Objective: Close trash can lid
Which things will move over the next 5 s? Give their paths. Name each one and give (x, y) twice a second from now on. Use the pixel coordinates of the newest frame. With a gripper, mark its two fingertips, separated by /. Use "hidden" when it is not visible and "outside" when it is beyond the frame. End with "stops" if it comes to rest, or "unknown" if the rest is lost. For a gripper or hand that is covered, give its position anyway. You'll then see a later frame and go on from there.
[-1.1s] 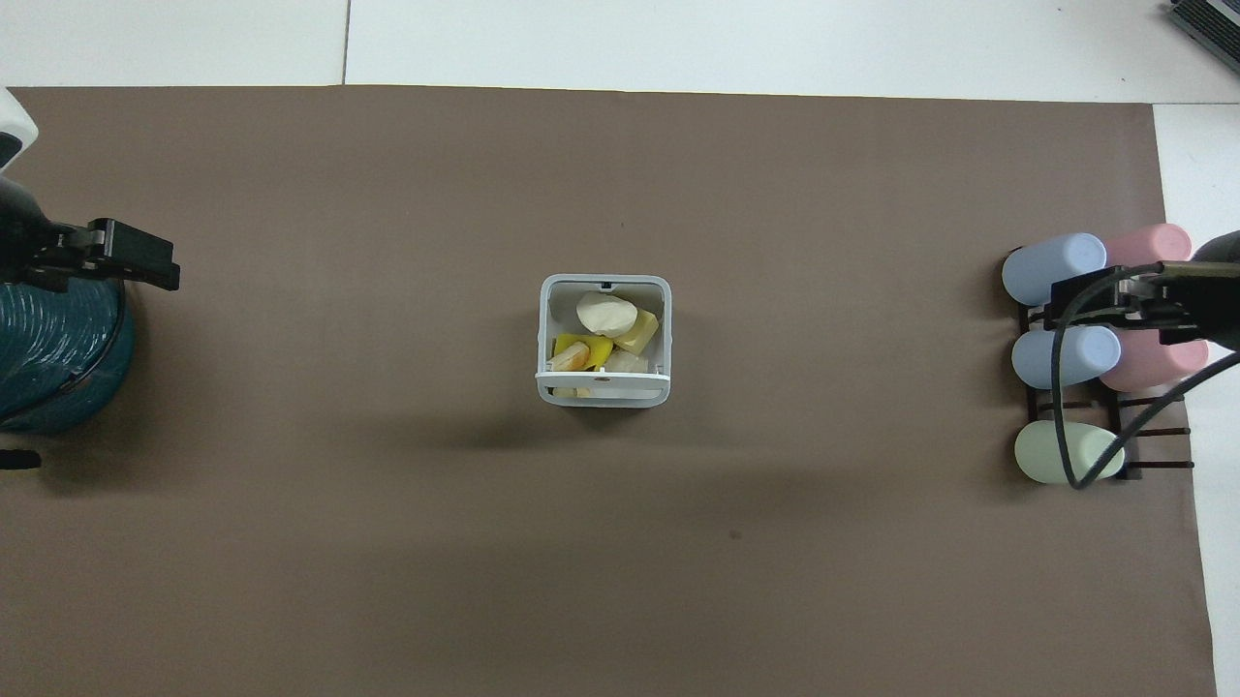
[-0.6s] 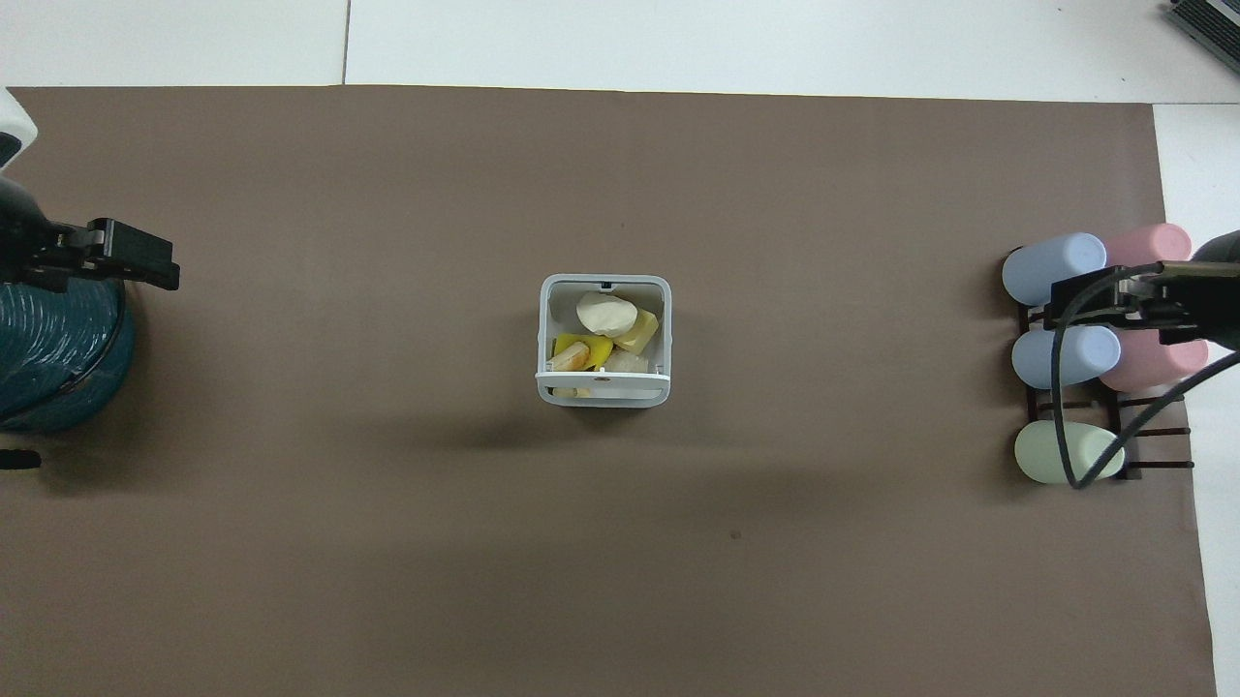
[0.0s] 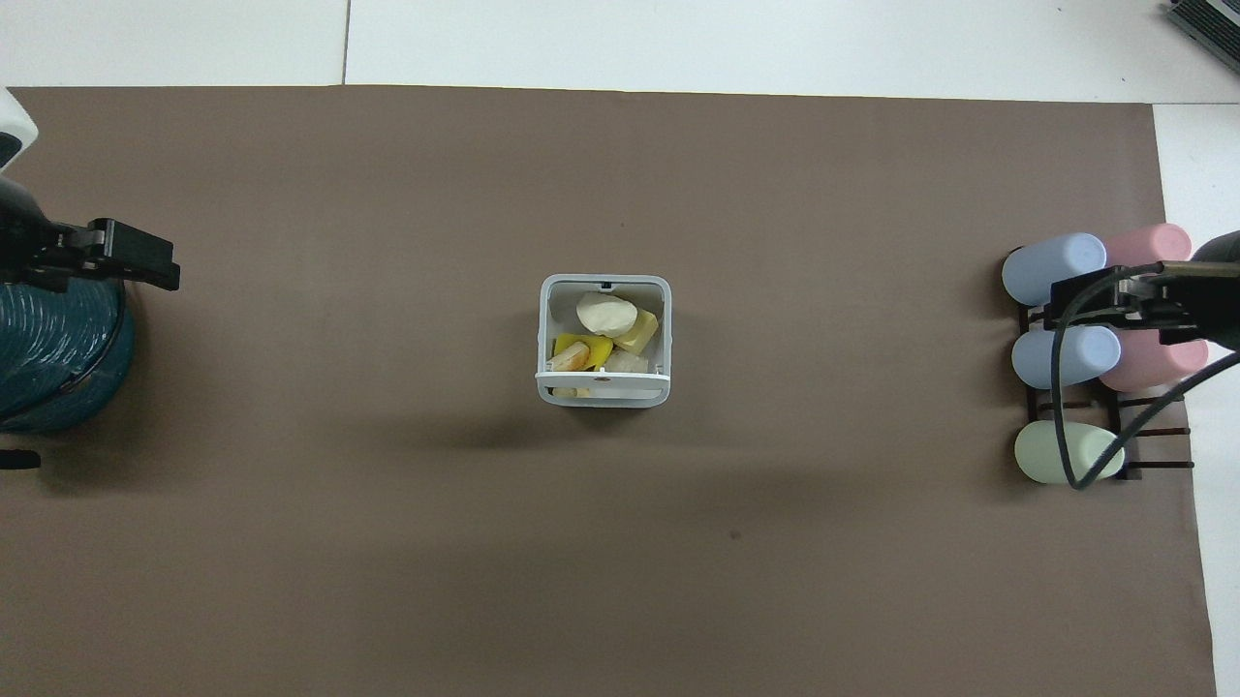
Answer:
white trash can lid: (604, 387) (604, 387) (604, 387) (604, 387) (604, 387) (604, 387) (604, 387) (604, 379) (604, 352) (604, 344) (604, 339)
robot's left gripper: (163, 273)/(54, 275) (202, 284)/(95, 282) (354, 354)/(255, 354) (439, 432)/(402, 434) (521, 462)/(494, 464) (562, 452)/(548, 455) (592, 405)/(587, 406) (605, 353)/(602, 355) (594, 312)/(592, 313) (594, 308)/(593, 308) (598, 287)/(597, 287)

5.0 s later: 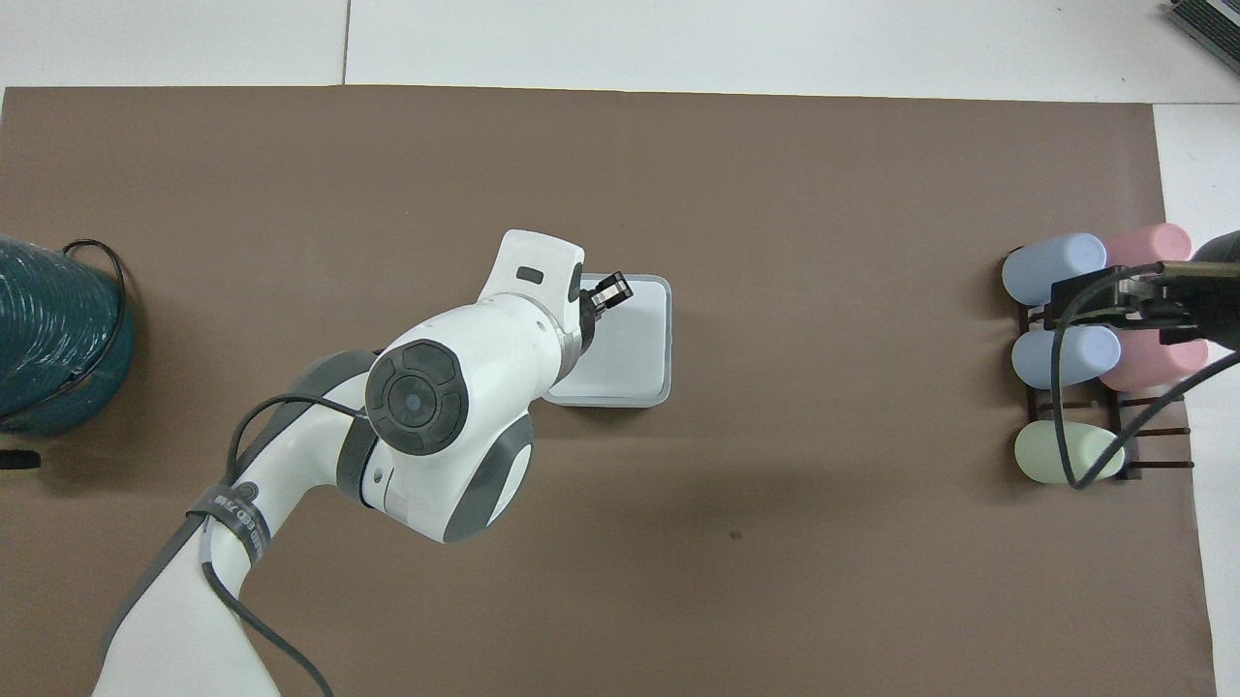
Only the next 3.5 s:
robot's left gripper: (599, 289)/(598, 289) (595, 282)/(594, 283) (596, 281)/(595, 282) (595, 279)/(594, 279) (500, 242)/(499, 243) (299, 259)/(295, 260) (199, 292)/(166, 295) (185, 278)/(76, 280)

